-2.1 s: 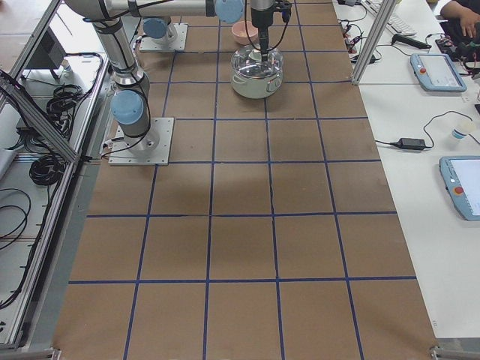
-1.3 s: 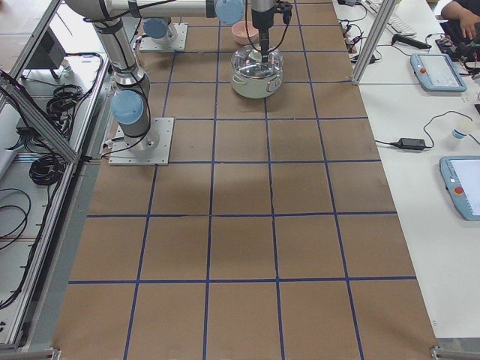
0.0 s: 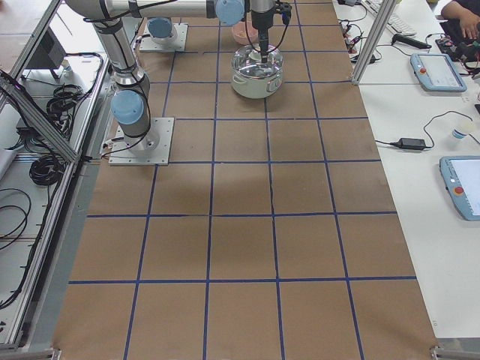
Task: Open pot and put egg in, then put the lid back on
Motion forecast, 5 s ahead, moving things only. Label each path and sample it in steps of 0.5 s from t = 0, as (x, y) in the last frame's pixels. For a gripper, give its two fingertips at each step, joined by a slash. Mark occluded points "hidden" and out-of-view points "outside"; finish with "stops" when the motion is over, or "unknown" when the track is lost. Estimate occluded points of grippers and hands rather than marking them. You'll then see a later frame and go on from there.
robot's left gripper: (244, 12)/(240, 21) (244, 20)/(238, 29) (244, 24)/(236, 32) (244, 25)/(234, 33) (246, 26)/(234, 33) (247, 30)/(235, 35) (248, 31)/(236, 36) (248, 33)/(237, 37) (247, 33)/(236, 37) stops

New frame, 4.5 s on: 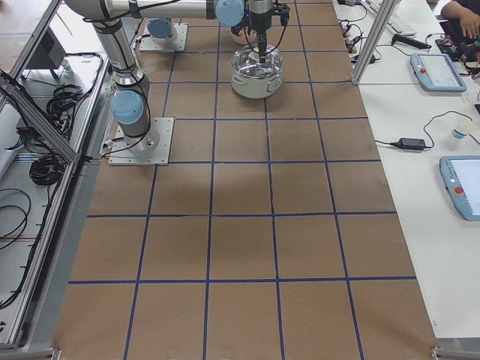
robot's left gripper: (246, 34)/(235, 38) (244, 36)/(237, 38) (246, 34)/(239, 37) (250, 28)/(244, 31) (257, 18)/(251, 21) (263, 9)/(259, 13) (265, 8)/(263, 13) (264, 10)/(263, 15) (258, 1)/(258, 6) outside/(255, 4) outside/(254, 5)
robot's right gripper: (261, 48)/(263, 62) (260, 45)/(262, 59) (258, 44)/(260, 58) (258, 43)/(260, 57) (258, 45)/(260, 58) (257, 45)/(259, 58) (257, 45)/(259, 58) (257, 44)/(259, 58) (255, 40)/(256, 54) (252, 35)/(251, 48) (249, 38)/(248, 50)

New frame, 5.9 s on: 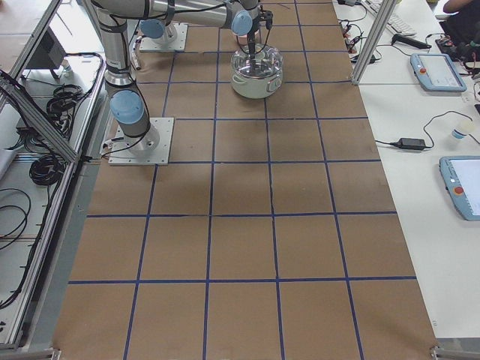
robot's left gripper: outside/(256, 2) outside/(256, 1) outside/(255, 1) outside/(255, 0) outside/(255, 1) outside/(255, 0) outside/(256, 0) outside/(255, 2) (256, 11)/(255, 15) (259, 37)/(257, 42) (260, 46)/(259, 52)
robot's right gripper: (251, 46)/(252, 58) (256, 48)/(257, 60) (258, 49)/(259, 61) (259, 46)/(259, 58) (258, 45)/(258, 57) (257, 48)/(257, 58) (258, 48)/(258, 55) (263, 45)/(263, 52) (271, 52)/(271, 60) (268, 48)/(268, 57) (266, 52)/(266, 60)

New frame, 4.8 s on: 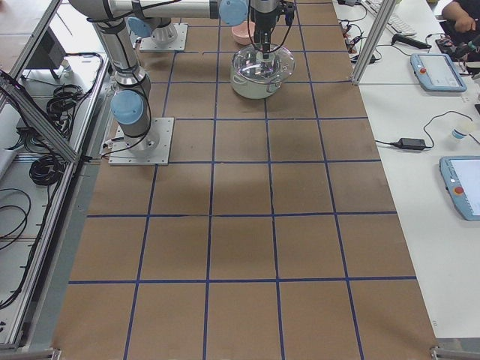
glass pot lid: (264, 63) (263, 67) (262, 68) (260, 68) (258, 68) (255, 63) (252, 56) (251, 54) (252, 56) stops
robot's left gripper: (259, 42)/(257, 48) (260, 49)/(259, 55) (260, 56)/(259, 63) (259, 56)/(259, 63) (264, 39)/(264, 52) (260, 5)/(261, 15) outside outside stops
robot's right gripper: (266, 49)/(266, 58) (265, 55)/(265, 63) (263, 56)/(264, 64) (261, 54)/(261, 63) (260, 54)/(260, 62) (254, 51)/(255, 59) (249, 43)/(249, 51) (252, 40)/(253, 47) (253, 43)/(253, 51) stops

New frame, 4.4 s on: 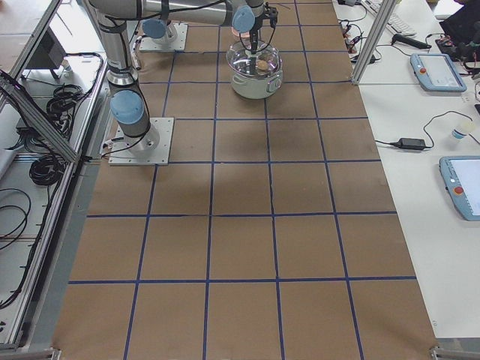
robot's right gripper: (253, 46)/(254, 53) (254, 46)/(255, 53) (254, 46)/(255, 53) (254, 46)/(254, 54) (253, 47)/(254, 55) (254, 47)/(255, 55) (254, 46)/(256, 55) (255, 46)/(256, 55) (261, 42)/(262, 54) (268, 50)/(264, 66) (265, 54)/(260, 69)

